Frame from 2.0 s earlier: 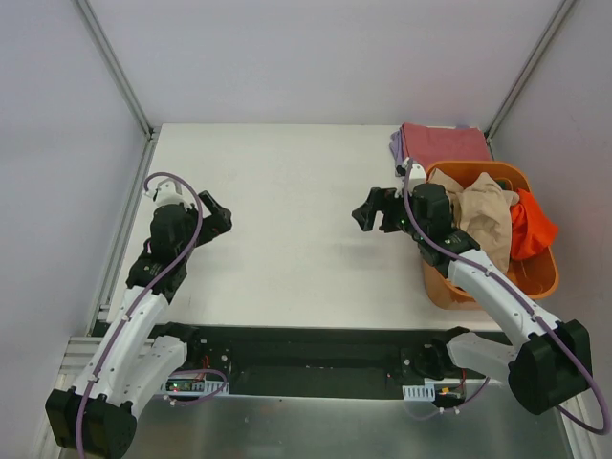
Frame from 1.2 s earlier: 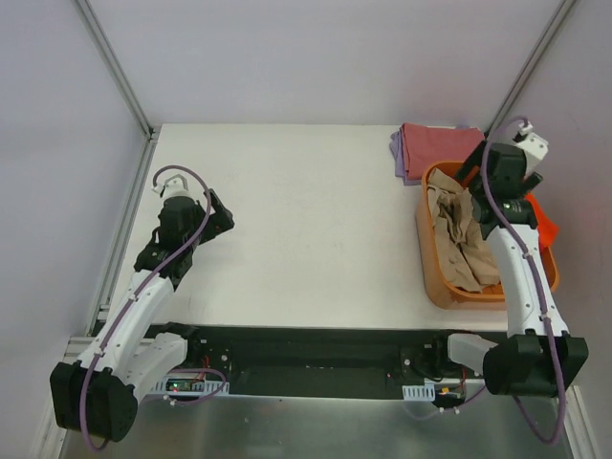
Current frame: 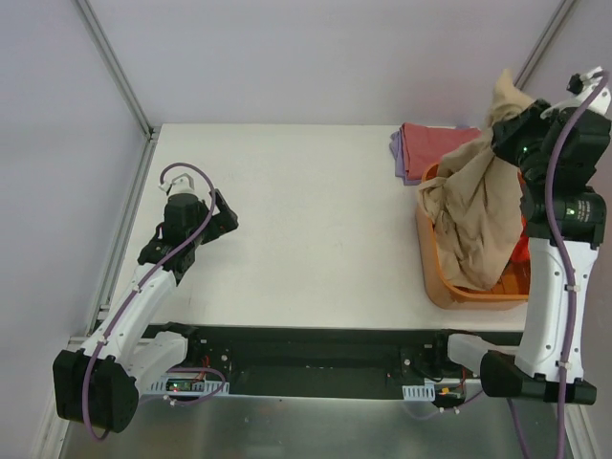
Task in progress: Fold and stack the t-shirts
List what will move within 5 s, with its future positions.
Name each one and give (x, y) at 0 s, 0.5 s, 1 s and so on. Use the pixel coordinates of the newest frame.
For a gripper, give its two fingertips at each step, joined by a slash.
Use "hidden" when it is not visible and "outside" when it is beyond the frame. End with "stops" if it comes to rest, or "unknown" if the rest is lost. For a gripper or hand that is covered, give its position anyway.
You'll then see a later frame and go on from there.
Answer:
beige t-shirt: (478, 195) (380, 176) (306, 157) (302, 206) (308, 238) (308, 238) (308, 238) (308, 236) (308, 224) (304, 201) (301, 204)
robot's left gripper: (204, 227)/(234, 215) (200, 224)/(230, 211) (172, 228)/(203, 210) (178, 234)/(208, 215) (221, 216)/(250, 204) (253, 217)/(264, 213) (260, 214)/(260, 214) (255, 214)/(256, 213) (243, 197)/(244, 197) (188, 143)/(189, 143) (127, 129)/(128, 130)
robot's right gripper: (498, 125)/(501, 127) (376, 55)/(379, 55) (285, 65)/(288, 64) (343, 188)/(364, 185) (359, 215)/(392, 208) (351, 228)/(381, 216) (345, 229)/(371, 209) (350, 229)/(363, 209) (382, 197)/(382, 197) (414, 144)/(414, 144) (457, 120)/(457, 120)

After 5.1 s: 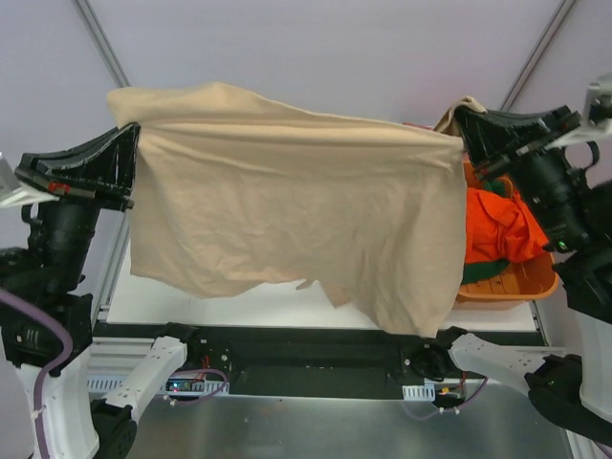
beige t-shirt: (300, 205) (297, 226) (299, 243) (300, 248) (298, 245) (287, 224) stops
robot's left gripper: (131, 116)/(132, 117) (187, 118)/(200, 113) (198, 179)/(228, 167) (222, 213)/(248, 200) (213, 216)/(238, 199) (196, 198)/(218, 178) (191, 195)/(213, 174) (172, 286)/(191, 257) (168, 294)/(178, 273) (172, 276)/(172, 275) (170, 272)/(170, 271)
robot's right gripper: (453, 102)/(453, 102) (355, 108)/(364, 106) (332, 158)/(360, 152) (350, 216)/(379, 218) (339, 205)/(366, 208) (323, 178)/(346, 178) (335, 177)/(360, 174) (330, 240)/(356, 230) (327, 243)/(353, 232) (328, 244)/(353, 233) (323, 279)/(345, 262)

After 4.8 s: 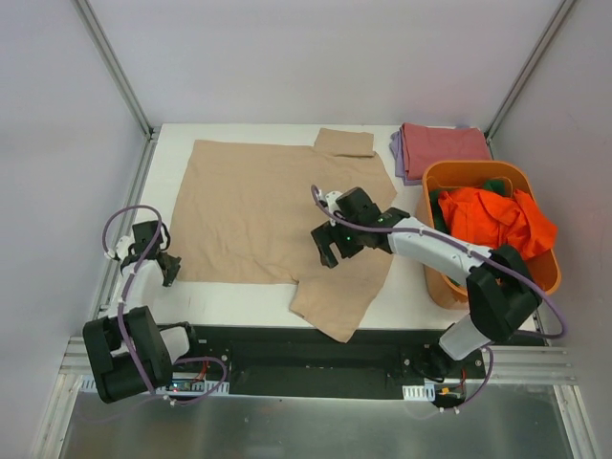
beige t-shirt: (289, 222) (289, 222) (289, 222) (289, 222) (289, 219) (288, 211) (288, 202) (288, 196) stops
robot's left gripper: (172, 275)/(172, 274) (170, 269)/(171, 269) (171, 270)/(172, 269) (173, 269)/(174, 268) (174, 268)/(174, 268) (174, 256)/(174, 255) (179, 232)/(180, 231) (183, 211)/(183, 210) (186, 201)/(188, 199) (172, 204)/(193, 180) (189, 211)/(210, 189)
robot's right gripper: (323, 262)/(346, 246) (311, 319)/(327, 296) (319, 327)/(328, 313) (319, 318)/(324, 312) (332, 306)/(332, 306) (351, 268)/(351, 268) (355, 228)/(355, 228) (353, 202)/(353, 202) (350, 191)/(350, 191) (344, 188)/(368, 170) (327, 199)/(355, 193)

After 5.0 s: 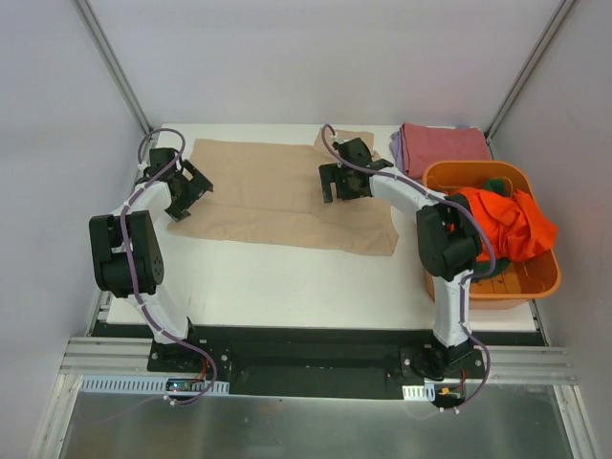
beige t-shirt: (288, 193) (288, 193) (286, 205) (285, 217) (282, 231) (280, 245) stops
robot's left gripper: (189, 212)/(210, 189) (189, 212)/(211, 190) (201, 212)/(221, 189) (195, 238)/(211, 212) (190, 270)/(206, 241) (184, 287)/(201, 258) (183, 287)/(202, 258) (162, 216)/(184, 189) (165, 190)/(183, 177) (161, 196)/(177, 186) (173, 192)/(178, 189)
robot's right gripper: (327, 199)/(354, 194) (331, 167)/(357, 167) (324, 224)/(352, 220) (336, 253)/(364, 251) (338, 279)/(366, 277) (336, 299)/(364, 296) (337, 300)/(366, 296) (337, 198)/(368, 196) (340, 158)/(367, 158) (339, 161)/(364, 167) (344, 159)/(368, 168)

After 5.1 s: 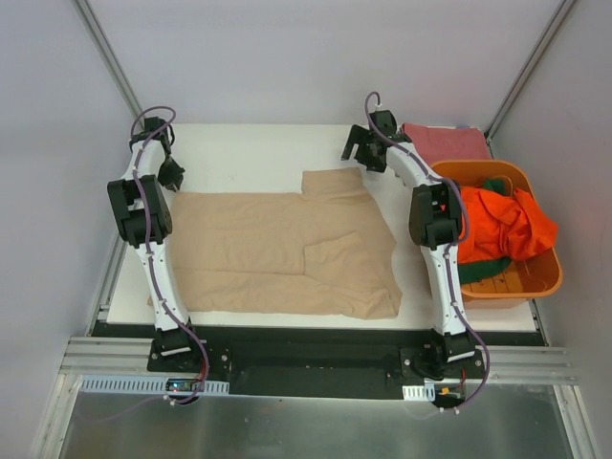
beige t-shirt: (280, 249) (280, 249) (280, 249) (279, 251) (279, 251) (279, 251) (279, 251) (279, 252) (278, 261) (278, 271) (278, 275)
robot's left gripper: (175, 192)/(177, 190) (178, 195)/(178, 194) (180, 202)/(180, 201) (178, 211)/(179, 211) (166, 197)/(182, 185) (173, 195)/(179, 191) (173, 202)/(181, 197) (179, 201)/(180, 201) (175, 217)/(176, 216) (167, 237)/(167, 236) (160, 248)/(161, 248)
robot's right gripper: (343, 159)/(367, 168) (332, 169)/(348, 174) (339, 177)/(339, 177) (337, 182)/(337, 182) (338, 188)/(338, 188) (338, 190)/(338, 190) (339, 191)/(339, 191) (339, 193)/(339, 193) (346, 215)/(346, 215) (359, 242)/(359, 242) (365, 253)/(365, 253)

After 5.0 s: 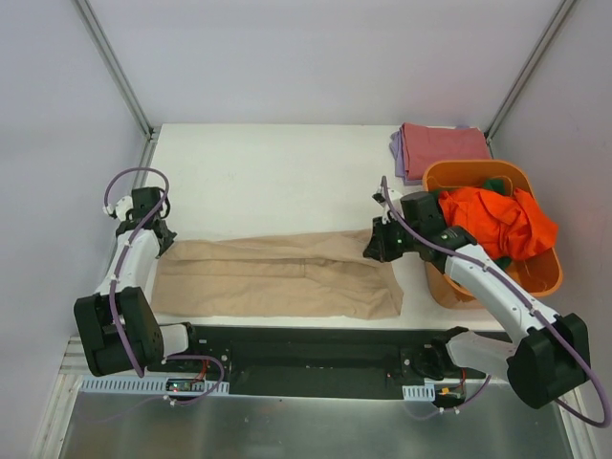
robot's left gripper: (160, 249)/(160, 248) (155, 266)/(169, 250) (143, 253)/(161, 220) (190, 262)/(211, 236) stops
robot's right gripper: (365, 253)/(365, 253) (365, 267)/(367, 266) (357, 289)/(380, 282) (337, 269)/(360, 266) (326, 313)/(341, 299) (334, 287)/(355, 270) (335, 270)/(350, 265) (340, 273)/(340, 273) (328, 298)/(330, 297) (321, 320)/(338, 300) (308, 307)/(328, 291)

